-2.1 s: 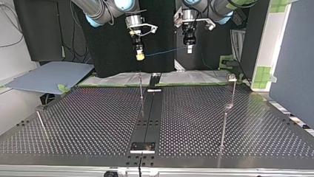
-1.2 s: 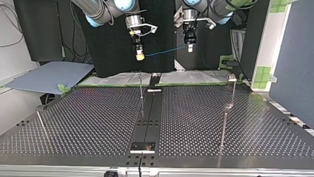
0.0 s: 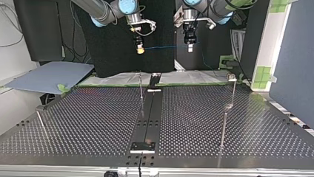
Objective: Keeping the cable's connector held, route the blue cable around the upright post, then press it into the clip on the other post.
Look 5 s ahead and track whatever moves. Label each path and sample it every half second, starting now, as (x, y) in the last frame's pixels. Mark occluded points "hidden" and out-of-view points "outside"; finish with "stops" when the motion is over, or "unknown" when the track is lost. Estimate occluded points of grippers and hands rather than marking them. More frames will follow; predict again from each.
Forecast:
blue cable with connector: (185, 46) (187, 51) (193, 54) (196, 63) (201, 73) (210, 85) (218, 100) (225, 120) (222, 121) (220, 123) (217, 125)
robot's left gripper: (190, 50) (192, 54) (199, 56) (206, 64) (214, 78) (230, 91) (241, 108) (259, 132) (266, 140) (257, 139) (242, 133)
robot's right gripper: (140, 49) (140, 52) (144, 62) (146, 76) (146, 88) (151, 97) (154, 111) (157, 125) (158, 129) (160, 123) (159, 118)

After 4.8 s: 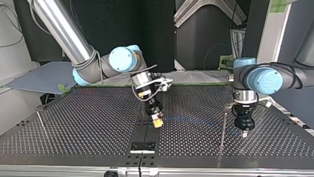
blue cable with connector: (218, 124) (215, 127) (212, 126) (208, 123) (206, 120) (204, 118) (203, 118) (201, 116) (198, 116) (196, 116) (194, 116)
robot's left gripper: (244, 135) (236, 130) (229, 127) (221, 123) (221, 123) (223, 123) (223, 123) (223, 123) (223, 123) stops
robot's right gripper: (159, 121) (162, 112) (164, 104) (162, 99) (161, 90) (159, 81) (156, 74) (153, 66) (146, 60) (140, 58) (133, 62)

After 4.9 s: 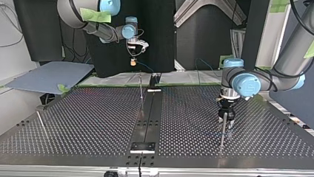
robot's left gripper: (225, 124) (227, 124) (228, 123) (231, 119) (229, 120) (229, 124) (228, 118) (229, 118) (229, 116) (229, 114) (230, 108)
robot's right gripper: (134, 62) (129, 64) (125, 62) (121, 56) (122, 58) stops

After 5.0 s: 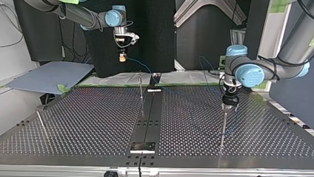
robot's left gripper: (230, 108) (230, 104) (231, 102) (232, 100) (235, 100) (245, 100) (249, 108) (241, 112) (236, 110) stops

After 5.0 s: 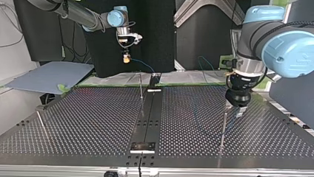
robot's left gripper: (234, 109) (235, 108) (241, 107) (241, 107) (224, 112) (197, 118) (194, 118) (187, 118) (190, 118) (197, 119) (197, 116)

